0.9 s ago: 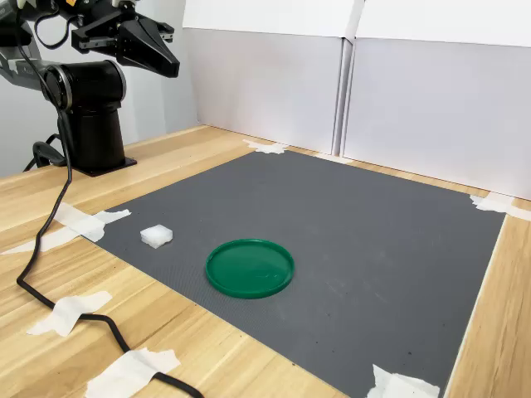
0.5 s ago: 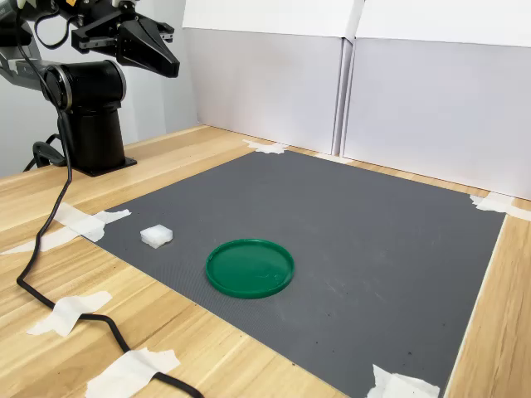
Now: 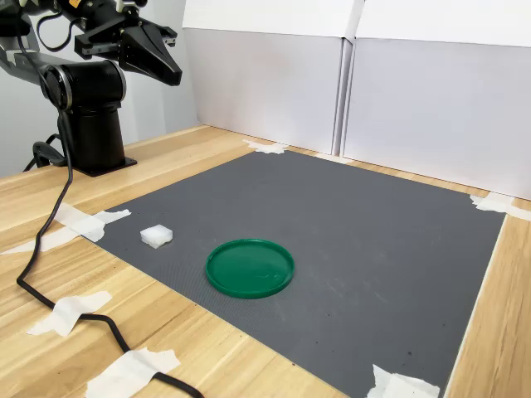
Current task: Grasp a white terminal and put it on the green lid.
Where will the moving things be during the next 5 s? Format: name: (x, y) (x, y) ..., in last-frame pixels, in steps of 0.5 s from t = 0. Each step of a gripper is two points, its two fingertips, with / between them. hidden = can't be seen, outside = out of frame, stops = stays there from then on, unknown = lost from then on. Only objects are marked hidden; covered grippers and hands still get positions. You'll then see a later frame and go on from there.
white terminal connector: (157, 236) (157, 236) (157, 236) (157, 236) (157, 236) (157, 236) (157, 236) (157, 236) (157, 236) (157, 236) (193, 226)
black robot gripper: (177, 80)/(180, 76) (185, 85)/(189, 81) (184, 101)/(188, 98) (174, 118)/(190, 109) (165, 131)/(188, 116) (146, 157)/(170, 141) (130, 197)/(157, 175) (130, 223)/(155, 199) (137, 237)/(158, 213) (144, 251)/(161, 226) (182, 239)/(194, 218)

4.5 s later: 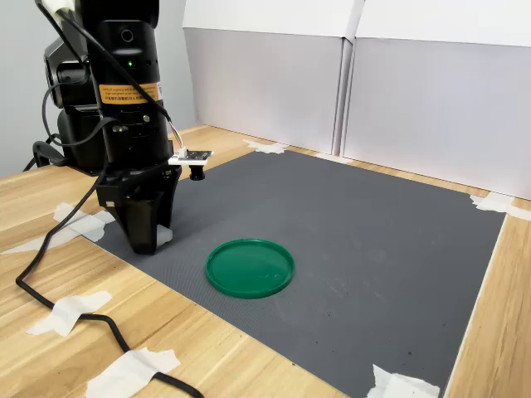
white terminal connector: (157, 236) (193, 226) (229, 215) (259, 218) (253, 242) (248, 260) stops
black robot gripper: (144, 251)/(161, 226) (182, 239)/(194, 218) (219, 228)/(227, 210) (250, 231)/(255, 216) (246, 255)/(251, 240) (245, 252)/(251, 226) (224, 202)/(230, 184) (203, 152)/(208, 141) (182, 102)/(186, 99) (181, 97)/(185, 93) (181, 95)/(185, 90)

